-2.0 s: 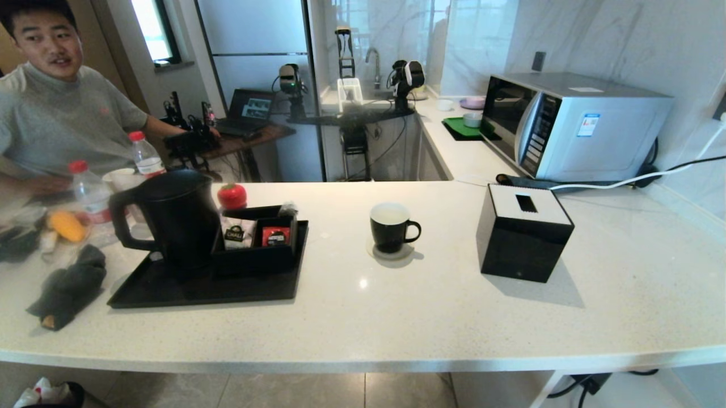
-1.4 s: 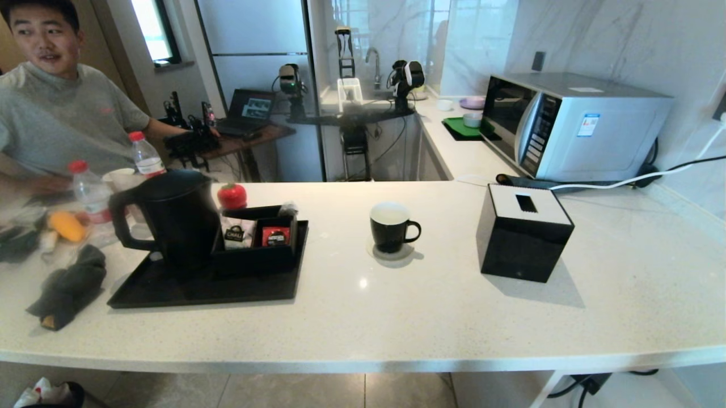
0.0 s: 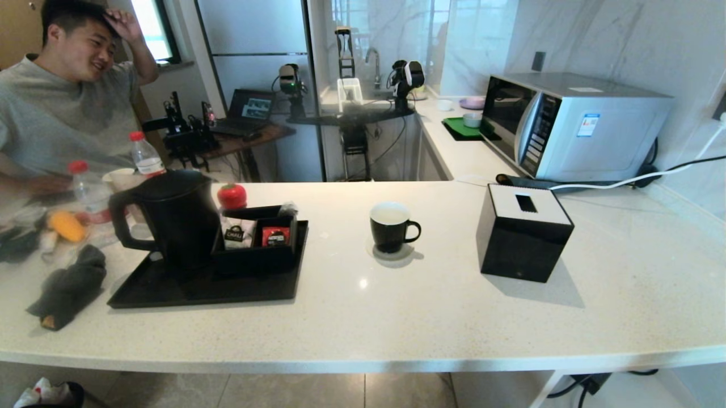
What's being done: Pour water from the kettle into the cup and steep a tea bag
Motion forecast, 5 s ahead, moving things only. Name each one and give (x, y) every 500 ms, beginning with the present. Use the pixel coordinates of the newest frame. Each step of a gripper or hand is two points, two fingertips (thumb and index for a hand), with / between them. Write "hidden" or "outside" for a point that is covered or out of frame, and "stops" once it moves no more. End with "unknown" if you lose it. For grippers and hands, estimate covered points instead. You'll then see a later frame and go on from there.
hand on the right: (107, 19)/(103, 11) (119, 26)/(114, 16) (104, 38)/(97, 30) (81, 48)/(70, 44) (78, 48)/(68, 42) (75, 51)/(67, 43) (71, 52)/(64, 43) (67, 50)/(62, 38) (65, 47)/(62, 34) stops
robot's left gripper: outside outside outside (4, 203)/(7, 203) (31, 260)/(67, 252) (40, 279)/(100, 266) (56, 257)/(119, 247) (51, 239)/(115, 230) (54, 234)/(118, 226) (67, 231)/(128, 224) (76, 221)/(135, 215)

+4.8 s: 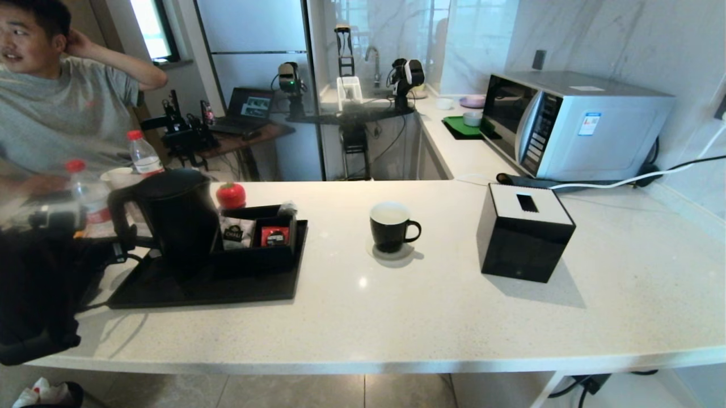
hand on the left: (60, 177)/(70, 184) (60, 177)/(70, 184) (60, 177)/(70, 184) (60, 177)/(70, 184) (60, 177)/(70, 184) (60, 177)/(70, 184) (60, 177)/(70, 184) (60, 176)/(70, 183) (60, 176)/(70, 182) (82, 163)/(93, 171) (150, 167)/(161, 173)
robot's left gripper: (73, 228)/(133, 221) (80, 214)/(138, 209) (90, 203)/(146, 199) (92, 194)/(147, 191) (91, 191)/(146, 188) (90, 189)/(146, 187) (94, 188)/(149, 186) (98, 187)/(146, 186) (115, 188)/(129, 188) stops

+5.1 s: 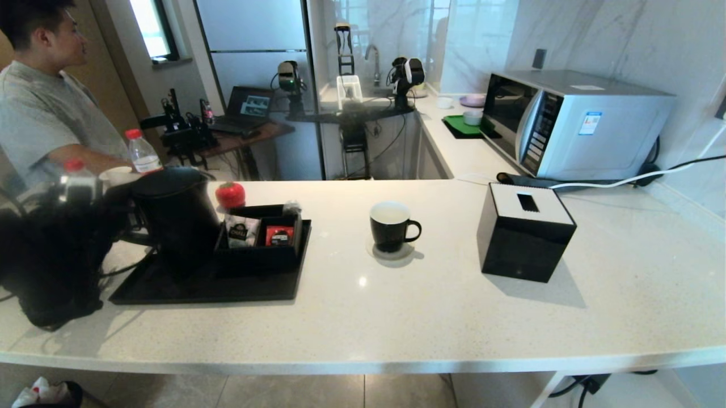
black electric kettle: (172, 216) (166, 217) (157, 220) (151, 220) (144, 220) (140, 225) (138, 228) (138, 228) (134, 230) stops
hand on the left: (170, 169)/(181, 175) (197, 172)/(210, 177) (202, 172)/(216, 178) (202, 172)/(216, 178) (202, 172)/(216, 178) (202, 172)/(216, 178) (202, 172)/(216, 178) (199, 172)/(212, 178) (185, 170)/(195, 176) (177, 169)/(186, 175) outside
robot's left gripper: (111, 186)/(125, 186) (104, 185)/(118, 184) (90, 185)/(106, 184) (82, 186)/(98, 185) (68, 185)/(84, 184) (60, 193)/(78, 191) (51, 191)/(70, 189) (51, 190)/(70, 188) (48, 197)/(67, 195) (43, 196)/(62, 193) (41, 194)/(60, 192)

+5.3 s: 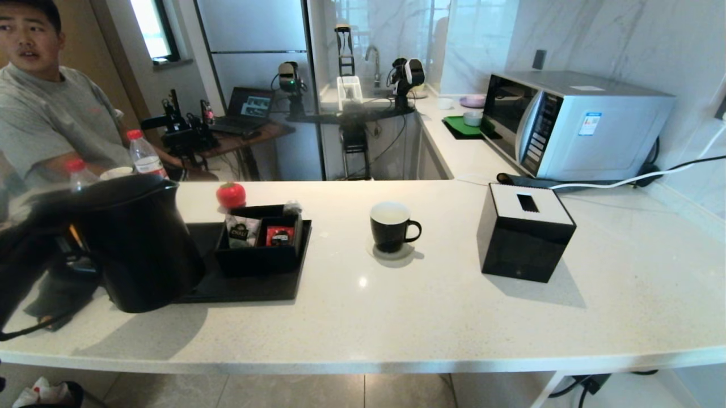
black electric kettle: (136, 240) (140, 238) (134, 229) (134, 215) (143, 210) (162, 205) (182, 196) (205, 195) (218, 194) (231, 195) (241, 196)
robot's left gripper: (45, 205)/(64, 203) (49, 203)/(68, 200) (38, 194)/(58, 191) (35, 176)/(56, 174) (49, 166)/(69, 164) (74, 159)/(93, 159) (104, 144)/(122, 145) (135, 138)/(152, 140) (147, 130)/(164, 133) (161, 131)/(178, 133) (171, 128)/(188, 132)

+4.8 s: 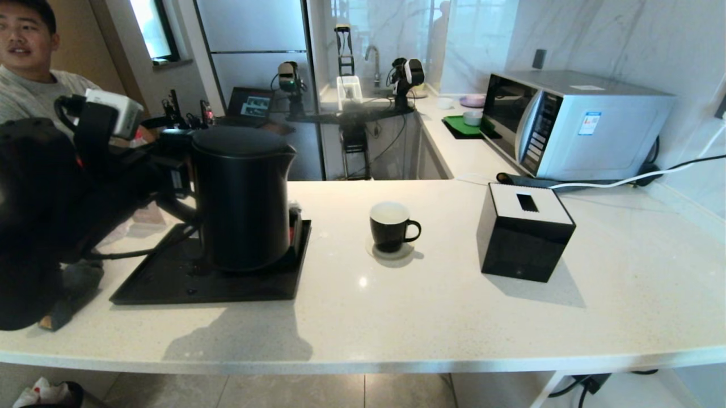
black electric kettle: (237, 198) (247, 193) (253, 190) (257, 190) (260, 192) (262, 193) (263, 197) (273, 201) (282, 203) (295, 201) (303, 204)
robot's left gripper: (169, 132)/(186, 135) (180, 124)/(197, 128) (188, 122)/(205, 126) (182, 122)/(200, 126) (187, 124)/(205, 127) (190, 127)/(208, 130) (195, 132)/(212, 135) (207, 139)/(225, 143) (221, 136)/(238, 140) (240, 136)/(255, 141) (253, 139)/(268, 144)

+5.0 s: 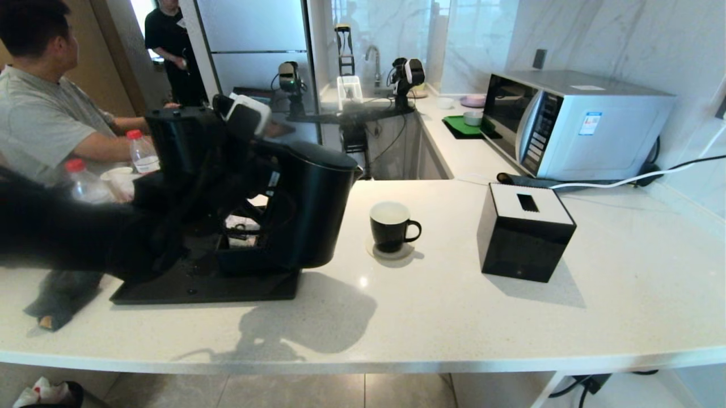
black electric kettle: (303, 204) (312, 200) (318, 199) (324, 203) stops
hand on the left: (176, 131)/(187, 136) (202, 97)/(218, 103) (208, 100)/(219, 106) (207, 101)/(219, 109) stops
hand on the right: (169, 104)/(181, 107) (198, 95)/(210, 99) (203, 99)/(214, 104) (204, 102)/(214, 107) (204, 103)/(215, 109) (204, 103)/(215, 109) (204, 102)/(215, 109) (204, 102)/(215, 109) (203, 103)/(215, 109) stops
robot's left gripper: (253, 139)/(268, 144) (265, 138)/(279, 144) (277, 139)/(290, 145) (286, 142)/(298, 148) (291, 142)/(303, 149) (293, 142)/(305, 149) (295, 142)/(306, 150) (299, 138)/(309, 147) (302, 136)/(311, 145) stops

